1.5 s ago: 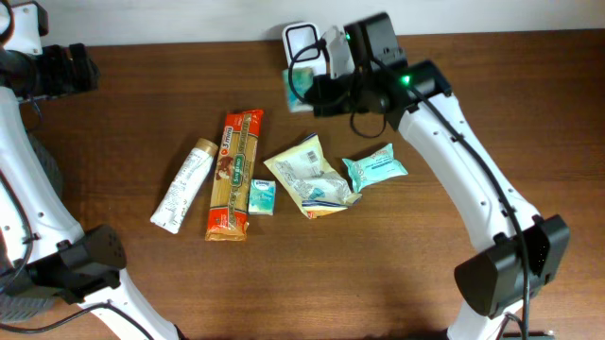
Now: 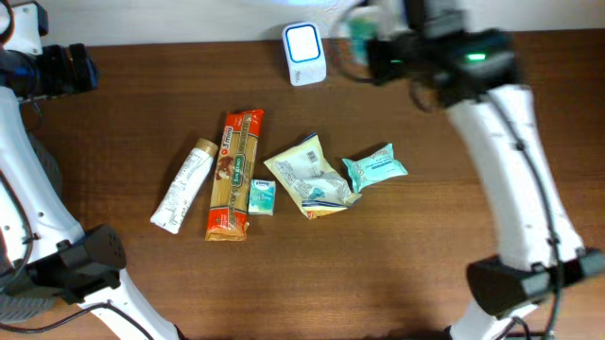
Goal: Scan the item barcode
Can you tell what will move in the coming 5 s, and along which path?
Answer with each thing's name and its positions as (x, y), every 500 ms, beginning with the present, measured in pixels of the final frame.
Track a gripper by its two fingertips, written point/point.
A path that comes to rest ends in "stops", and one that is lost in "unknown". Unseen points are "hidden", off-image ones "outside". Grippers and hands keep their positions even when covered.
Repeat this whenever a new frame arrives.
small teal tissue pack: (363, 40) (413, 94) (463, 147) (483, 169) stops
small teal tissue pack: (262, 196) (262, 196) (262, 196) (262, 197) (261, 197) (255, 177) (294, 96) hidden (311, 33) hidden hidden
robot's right gripper: (377, 52)/(377, 52) (483, 150)/(485, 151) (402, 105)/(425, 111) (267, 182)/(287, 180) (263, 208)/(273, 208) (265, 181)/(265, 181) (310, 122)/(310, 123) outside (313, 34)/(313, 33) (316, 42)/(316, 42) (463, 111)/(463, 111)

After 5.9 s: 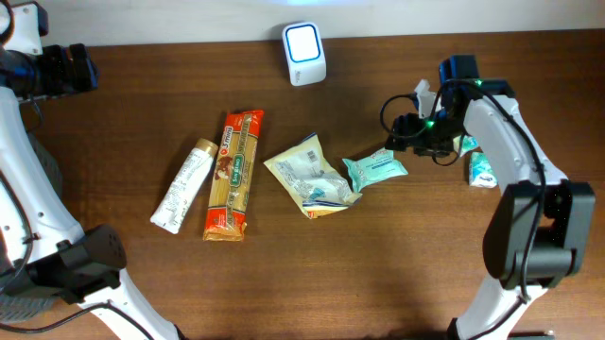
teal wet wipes packet: (374, 168) (365, 169) (363, 169) (362, 170) (358, 172) (363, 173) (362, 173) (371, 172) (406, 176) (427, 179) (426, 182)
robot's right gripper: (387, 146)/(412, 149) (379, 166)/(388, 167) (402, 136)/(402, 136) (370, 159)/(391, 158) (369, 162)/(369, 162) (385, 134)/(407, 131) (366, 170)/(391, 169) (374, 171)/(374, 171) (422, 146)/(422, 146) (384, 169)/(408, 162) (414, 180)/(429, 179)

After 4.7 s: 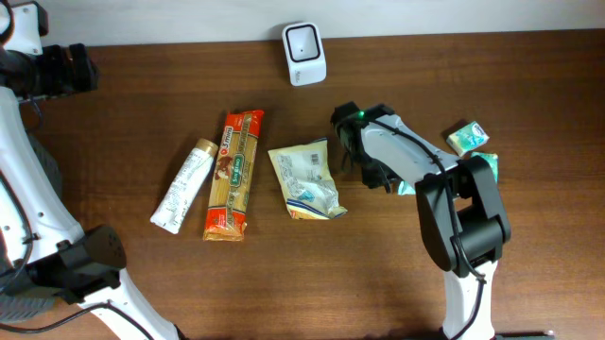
teal wet wipes packet: (427, 179) (426, 184) (384, 169) (371, 160) (378, 169) (394, 174) (427, 157) (419, 154) (395, 142) (368, 121) (331, 85)
robot's right gripper: (391, 180)/(415, 175) (423, 180)/(423, 180) (351, 139)/(351, 139) (395, 156)/(410, 162) (329, 136)/(352, 140) (360, 187)/(386, 191) (408, 143)/(435, 149) (433, 154)/(456, 165) (407, 146)/(409, 147) (385, 107)/(386, 107) (353, 74)/(353, 74)

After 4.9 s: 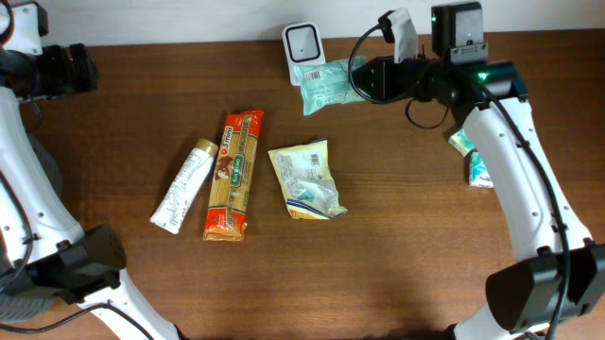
teal wet wipes packet: (331, 85) hidden hidden (310, 23) hidden (496, 139) (515, 160) stops
pale yellow snack bag: (306, 180) (306, 180) (306, 180) (306, 180) (306, 180) (306, 180) (306, 180) (306, 178) (309, 165) (319, 158) (318, 157)
robot's right gripper: (351, 77)/(352, 77) (344, 16)/(344, 16) (318, 3)/(318, 3) (304, 12)/(304, 12) (363, 39)/(364, 38) (514, 144)/(514, 144) (443, 103)/(465, 113) (259, 193)/(279, 190) (315, 194)/(338, 196) (338, 138)/(370, 148) (333, 149)/(335, 149)

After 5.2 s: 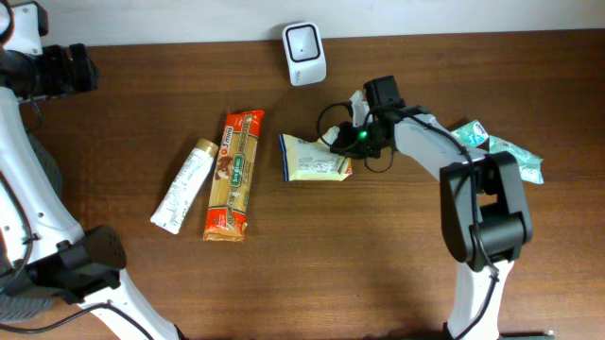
pale yellow snack bag: (318, 157) (318, 118) (325, 44) (332, 10) (326, 8) (327, 4) (425, 132) (442, 147) (458, 161) stops
orange spaghetti packet: (233, 175) (233, 175) (233, 175) (233, 175) (233, 175) (233, 175) (233, 175) (233, 175) (233, 175) (231, 176) (277, 172)
robot's right gripper: (334, 148)/(334, 148) (345, 95)/(345, 95) (337, 15)/(337, 15) (324, 4)/(324, 4) outside outside (446, 112)/(447, 112) (476, 153)/(503, 162) (271, 105)/(308, 107) (222, 168)/(250, 169) (264, 167)/(265, 167)

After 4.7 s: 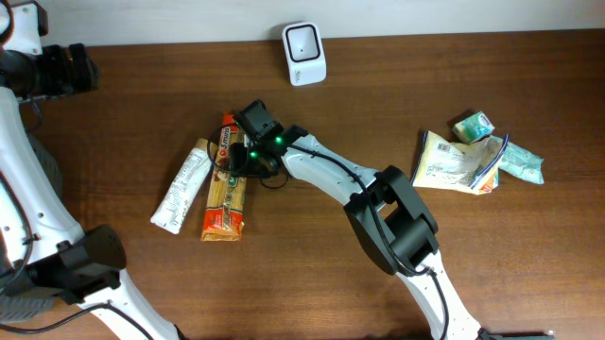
orange spaghetti packet: (229, 177) (309, 168) (348, 170) (335, 180) (331, 180) (323, 181) (338, 124) (318, 72) (271, 34) (274, 41) (280, 52)
robot's right gripper: (231, 171)/(240, 171) (324, 147)/(325, 147) (314, 182)/(329, 167) (337, 133)/(367, 126) (331, 176)/(352, 173) (325, 171)/(326, 171) (347, 90)/(347, 90) (323, 88)/(324, 88) (271, 33)/(271, 33) (277, 40)/(277, 40) (283, 42)/(283, 42)

